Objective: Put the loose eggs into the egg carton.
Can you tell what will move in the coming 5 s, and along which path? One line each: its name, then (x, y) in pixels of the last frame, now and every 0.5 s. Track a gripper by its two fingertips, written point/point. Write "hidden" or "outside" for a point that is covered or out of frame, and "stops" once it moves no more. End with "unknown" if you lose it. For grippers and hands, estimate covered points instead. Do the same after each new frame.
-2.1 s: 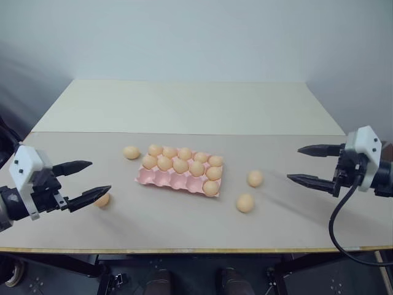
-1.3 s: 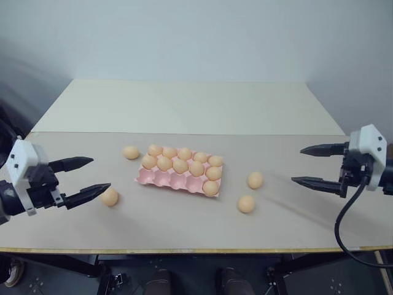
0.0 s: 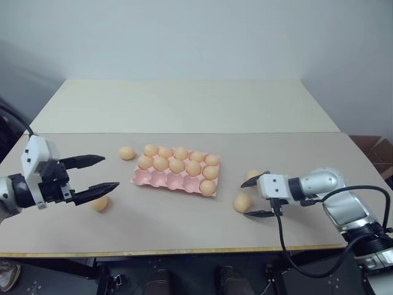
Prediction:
brown egg: (243, 203) (217, 187) (192, 173) (192, 184) (190, 184) (190, 184) (190, 184) (189, 183) (188, 183) (189, 183) (186, 184)
brown egg: (253, 178) (252, 179) (253, 179) (254, 179) (252, 178) (252, 178) (253, 176) (223, 172) (171, 168) (172, 180) (169, 181)
brown egg: (98, 202) (98, 202) (98, 201) (96, 201) (95, 202) (95, 202) (95, 202) (94, 202) (92, 203) (93, 202) (90, 204)
left gripper: (106, 159)/(120, 183) (104, 159)/(119, 184) (102, 159)/(116, 184) (99, 161)/(113, 186) (91, 162)/(105, 185) (90, 161)/(104, 185) (91, 160)/(105, 185) (90, 162)/(105, 187) (87, 162)/(103, 187) (86, 163)/(102, 189) (83, 165)/(99, 190)
right gripper: (240, 187)/(243, 214) (215, 176)/(216, 195) (196, 159)/(195, 178) (233, 150)/(227, 178) (292, 160)/(284, 187) (285, 163)/(276, 188) (258, 164)/(250, 183) (223, 165)/(216, 181) (173, 161)/(166, 178) (189, 145)/(182, 170) (268, 160)/(262, 189)

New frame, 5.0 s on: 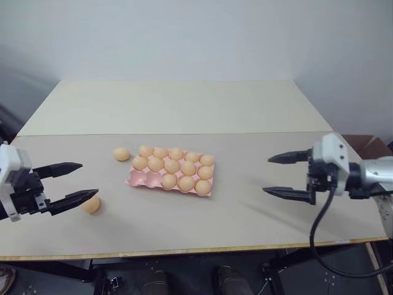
brown egg: (90, 204) (91, 198) (92, 191) (93, 184) (122, 169) (143, 174) (156, 176) stops
brown egg: (121, 154) (123, 154) (125, 153) (128, 152) (129, 152) (126, 153) (125, 153) (127, 152) (129, 151) (127, 153) (131, 160)
left gripper: (83, 165)/(99, 190) (86, 170)/(101, 190) (90, 175)/(104, 189) (94, 180)/(107, 188) (102, 158)/(115, 172) (95, 154)/(111, 172) (76, 158)/(96, 180) (76, 168)/(96, 188) (98, 137)/(118, 149) (122, 147)/(134, 155) (129, 154)/(139, 163)
right gripper: (268, 160)/(262, 189) (272, 162)/(266, 191) (272, 160)/(266, 190) (271, 159)/(266, 190) (273, 157)/(267, 188) (274, 156)/(267, 186) stops

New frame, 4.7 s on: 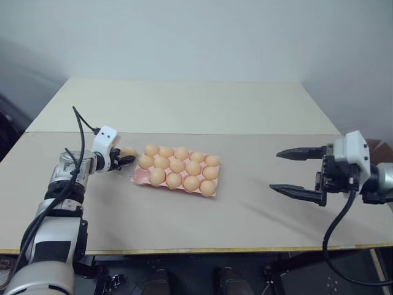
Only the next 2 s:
brown egg: (128, 154) (134, 163) (140, 172) stops
left gripper: (126, 151)/(136, 157) (132, 157)/(142, 167) (138, 163)/(147, 177) (115, 158)/(130, 178) (87, 161)/(104, 182)

